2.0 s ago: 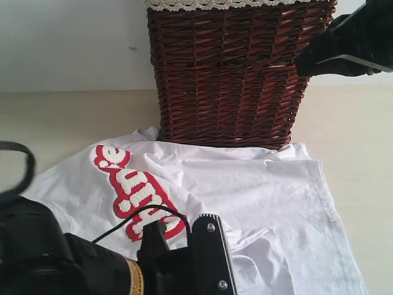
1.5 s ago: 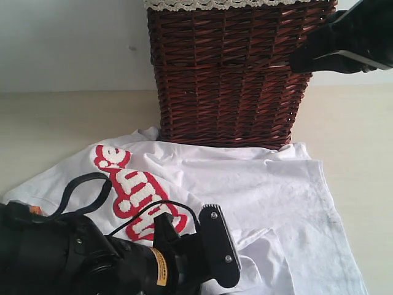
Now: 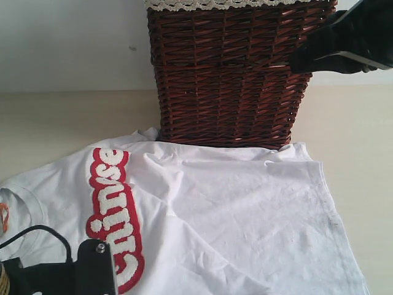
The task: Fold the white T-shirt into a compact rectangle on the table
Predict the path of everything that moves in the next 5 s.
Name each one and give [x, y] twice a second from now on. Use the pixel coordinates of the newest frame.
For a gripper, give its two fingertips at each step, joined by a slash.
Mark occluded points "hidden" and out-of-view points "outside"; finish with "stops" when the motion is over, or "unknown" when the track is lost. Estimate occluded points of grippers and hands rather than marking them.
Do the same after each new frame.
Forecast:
white T-shirt with red lettering: [185, 225] [181, 226] [181, 226] [181, 226] [180, 225] [178, 222] [176, 219] [175, 219] [173, 219] stops
robot's left gripper: outside outside outside outside [19, 280]/[20, 281] [58, 227]/[59, 227] [13, 193]/[40, 194] outside/[22, 225] outside [49, 198]/[57, 198] outside/[30, 180]
robot's right gripper: [288, 64]/[301, 61] [288, 64]/[301, 61] [288, 64]/[301, 61] [288, 66]/[301, 62] [288, 66]/[301, 62] [288, 66]/[301, 62] [288, 67]/[301, 64] [288, 67]/[301, 64] [287, 67]/[300, 64] [286, 67]/[300, 64] [286, 72]/[299, 68]

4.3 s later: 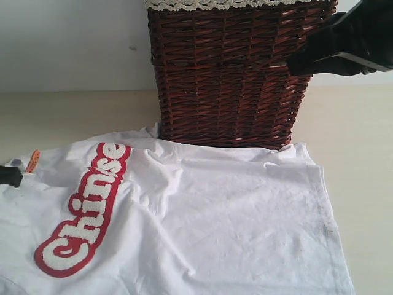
white T-shirt with red lettering: [171, 219] [171, 219] [171, 219] [165, 220] [160, 220] [157, 220] [157, 220] [153, 220] [148, 220] stops
robot's left gripper: outside outside/[30, 219] outside/[7, 256] outside/[6, 289] outside outside [9, 203]/[36, 195] outside outside [32, 130]/[61, 121] [66, 138]/[89, 137]
robot's right gripper: [286, 67]/[300, 64] [286, 71]/[299, 68] [285, 71]/[298, 68] [284, 71]/[297, 68] [283, 72]/[296, 69] [283, 74]/[296, 71] [283, 74]/[296, 71] [287, 102]/[287, 102] [281, 104]/[281, 104] stops

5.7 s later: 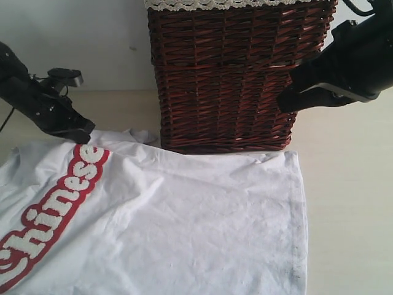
robot's left gripper: [86, 141]/[88, 141] [67, 159]/[70, 161] [42, 208]/[63, 226] [52, 104]/[82, 117] [90, 141]/[114, 146] [92, 151]/[94, 152] [89, 95]/[102, 98] [89, 93]/[108, 98] [26, 143]/[48, 144] [36, 160]/[44, 159] [28, 120]/[46, 119]

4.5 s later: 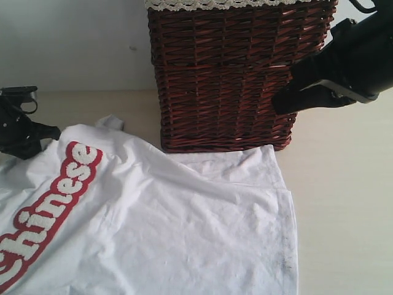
robot's left gripper: [36, 160]/[44, 159] [28, 120]/[46, 119] [88, 121]/[113, 124] [103, 123]/[126, 126] [108, 110]/[115, 111] [96, 99]/[117, 103] [67, 139]/[90, 142] [66, 144]/[90, 145] [41, 127]/[68, 129] [12, 120]/[34, 121] [29, 175]/[29, 175]
robot's right gripper: [273, 107]/[274, 107] [273, 108]/[274, 108] [273, 108]/[274, 108] [273, 107]/[274, 107] [273, 107]/[273, 107] [272, 106]/[272, 106] [271, 107]/[271, 107] [271, 107]/[271, 107] [271, 107]/[271, 107] [285, 103]/[286, 103] [272, 172]/[272, 171]

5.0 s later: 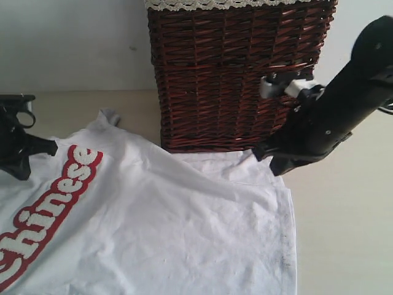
white T-shirt with red lettering: [141, 218] [139, 219] [137, 221] [138, 221] [138, 221] [138, 221] [135, 218] [132, 217] [131, 217] stops
robot's left gripper: [29, 175]/[29, 175] outside outside [28, 122]/[29, 122] [62, 126]/[90, 123] [79, 134]/[82, 133] [77, 97]/[78, 97] [93, 148]/[129, 157] [69, 102]/[108, 110] [70, 123]/[101, 126] [80, 124]/[81, 124]
robot's right gripper: [272, 172]/[272, 171] [260, 215]/[260, 215] [260, 209]/[260, 209] [255, 200]/[255, 200] [250, 197]/[250, 197] [249, 196]/[249, 196] [248, 196]/[248, 196] [251, 202]/[251, 202] [249, 201]/[250, 201] [248, 198]/[248, 198] [247, 198]/[247, 198]

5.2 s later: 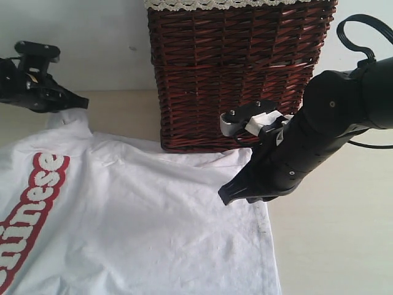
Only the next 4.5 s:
robot's left gripper: [65, 101]/[66, 101] [31, 84]/[66, 92] [21, 158]/[22, 158] outside outside outside outside outside outside outside
robot's right gripper: [247, 198]/[247, 198] [245, 198]/[246, 198] [254, 214]/[254, 214] [261, 222]/[261, 221] [246, 239]/[247, 238] [271, 235]/[271, 235] [273, 200]/[281, 189] [272, 190]/[282, 177] stops

